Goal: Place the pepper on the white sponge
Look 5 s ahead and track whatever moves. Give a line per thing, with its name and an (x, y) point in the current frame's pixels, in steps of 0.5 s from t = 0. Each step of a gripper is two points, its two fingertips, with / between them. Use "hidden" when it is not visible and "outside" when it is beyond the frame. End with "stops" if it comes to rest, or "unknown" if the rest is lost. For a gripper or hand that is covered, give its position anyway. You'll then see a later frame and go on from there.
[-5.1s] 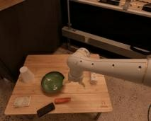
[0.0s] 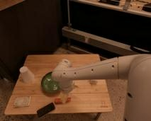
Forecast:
robot's right gripper: (75, 88)/(64, 102) (76, 88)/(66, 103) (75, 88)/(67, 104) (75, 89)/(67, 105) (75, 89)/(67, 105) (75, 90)/(68, 106) stops

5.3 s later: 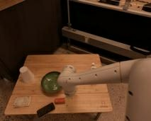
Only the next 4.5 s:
robot's right gripper: (75, 90)/(69, 106) (72, 91)/(68, 107) (66, 91)/(65, 109) (64, 92)/(63, 110) (62, 93)/(62, 109) (64, 97)/(63, 105) (64, 100)/(64, 101) (64, 99)/(64, 100) (64, 98)/(64, 100) (65, 97)/(65, 99)

